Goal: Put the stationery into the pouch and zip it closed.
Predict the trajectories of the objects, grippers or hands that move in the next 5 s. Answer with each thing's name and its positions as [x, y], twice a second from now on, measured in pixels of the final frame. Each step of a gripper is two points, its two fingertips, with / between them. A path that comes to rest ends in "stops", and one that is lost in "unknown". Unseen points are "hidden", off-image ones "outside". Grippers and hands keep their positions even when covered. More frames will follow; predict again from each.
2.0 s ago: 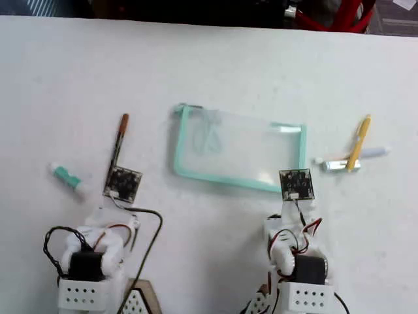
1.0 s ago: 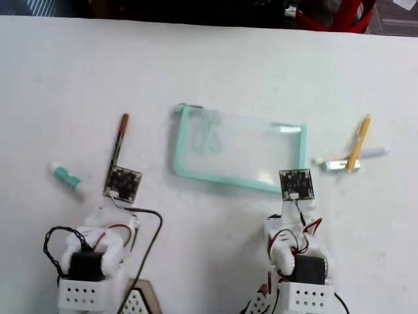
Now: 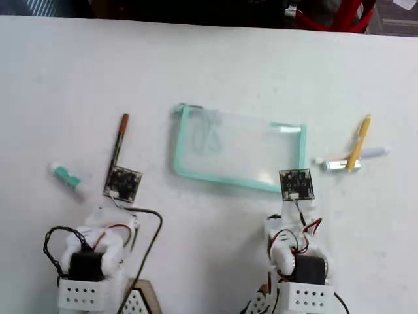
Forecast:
left gripper: [112, 222]/[121, 224] [112, 222]/[121, 224] [112, 222]/[121, 224] [111, 220]/[123, 222] [107, 209]/[133, 211] [103, 197]/[144, 199] [99, 188]/[150, 190] [92, 186]/[138, 188] [88, 186]/[131, 187] stops
right gripper: [285, 224]/[293, 224] [285, 224]/[293, 224] [285, 224]/[293, 224] [282, 224]/[292, 223] [270, 222]/[283, 218] [258, 220]/[275, 213] [247, 213]/[266, 203] [241, 183]/[259, 171] [228, 160]/[248, 145] [191, 139]/[215, 122] [162, 122]/[182, 105]

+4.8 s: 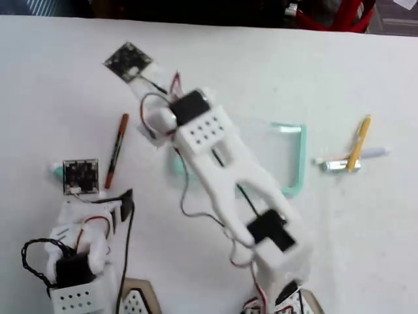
clear pouch with mint trim: [240, 149] [240, 149] [243, 151] [249, 156] [255, 160] [260, 163] [259, 163] [256, 163] [251, 164] stops
right gripper: [159, 120]/[180, 102] [166, 125]/[184, 109] [179, 126]/[195, 114] [188, 136]/[204, 123] [188, 137]/[205, 122] [185, 132]/[203, 117] [194, 138]/[208, 126] [193, 134]/[204, 125] [183, 127]/[198, 116] [184, 130]/[197, 121] [184, 132]/[197, 126]

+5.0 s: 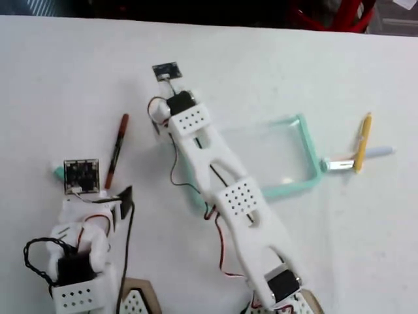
clear pouch with mint trim: [251, 164] [243, 154] [234, 141] [221, 118] [211, 118] [193, 127] [181, 134] [178, 148] [178, 151] [180, 153] [182, 151]
left gripper: [90, 185]/[131, 186] [86, 182]/[134, 182] [92, 175]/[143, 177] [131, 157]/[180, 166] [139, 153]/[188, 166] [136, 147]/[187, 164] [141, 140]/[190, 156] [153, 144]/[183, 159] [158, 152]/[178, 163] [163, 160]/[178, 166] [166, 154]/[180, 162]
right gripper: [184, 132]/[197, 126] [188, 105]/[198, 100] [194, 75]/[202, 73] [210, 39]/[219, 37] [211, 33]/[221, 31] [181, 45]/[190, 42] [163, 63]/[172, 58] [160, 93]/[169, 88] [179, 85]/[188, 81] [201, 69]/[210, 66] [217, 65]/[225, 62]

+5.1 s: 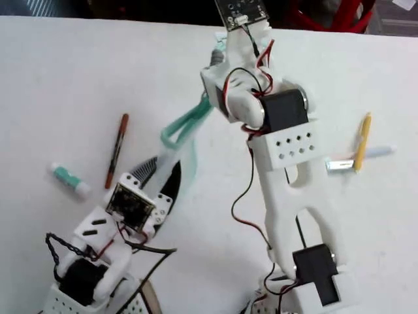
left gripper: [167, 153]/[180, 160] [166, 151]/[179, 158] [165, 158]/[177, 166] [165, 158]/[177, 166] [165, 158]/[177, 166] [165, 158]/[177, 166] [165, 158]/[177, 166] [164, 158]/[176, 165] [165, 165]/[199, 180] [161, 155]/[184, 164] [163, 157]/[182, 163]
right gripper: [220, 64]/[229, 61] [225, 59]/[234, 57] [307, 64]/[339, 62] [256, 101]/[290, 82] [220, 133]/[255, 113] [198, 156]/[232, 134] [199, 141]/[221, 130] [195, 140]/[206, 133] [199, 139]/[210, 134] [202, 137]/[212, 131] [218, 116]/[226, 108]

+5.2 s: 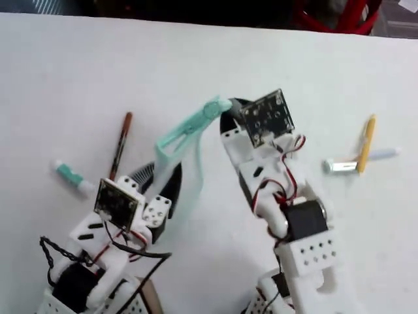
clear pouch with mint trim: [185, 156] [185, 156] [177, 128] [183, 116] [188, 107] [191, 103] [195, 117] [195, 120] [199, 124] stops
yellow pen: [367, 145] [367, 145] [367, 145] hidden hidden [367, 145] [367, 145] [367, 143] hidden [300, 80] [216, 62]
left gripper: [165, 158]/[181, 163] [165, 160]/[182, 164] [157, 130]/[176, 133] [167, 113]/[181, 116] [174, 101]/[185, 104] [176, 96]/[189, 99] [178, 124]/[197, 130] [175, 129]/[196, 136] [176, 137]/[200, 146] stops
right gripper: [224, 108]/[232, 99] [246, 92]/[255, 86] [229, 118]/[278, 95] [290, 116]/[334, 108] [335, 119]/[372, 120] [356, 127]/[383, 132] [361, 135]/[377, 139] [366, 127]/[374, 129] [358, 93]/[367, 94] [293, 62]/[304, 60] [208, 35]/[223, 32]

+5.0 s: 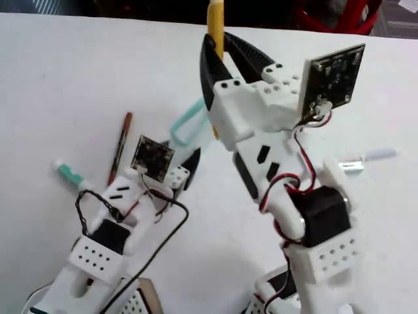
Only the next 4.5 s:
clear pouch with mint trim: [200, 125] [200, 125] [190, 120] stops
yellow pen: [216, 62] [190, 47] [193, 71] hidden hidden hidden hidden hidden hidden hidden
pastel pink and blue pen: [362, 157] [362, 157] [362, 157] [362, 157] hidden [362, 157] [366, 132] [370, 106] [347, 93] [290, 109]
left gripper: [177, 138]/[201, 147] [177, 138]/[201, 147] [169, 135]/[193, 143] stops
right gripper: [208, 35]/[223, 32] [180, 20]/[195, 18] [182, 66]/[202, 60] [198, 102]/[242, 84] [319, 84]/[366, 87] [372, 145]/[394, 160] [376, 119]/[392, 130] [379, 92]/[390, 100] [356, 73]/[364, 78] [294, 81]/[306, 82]

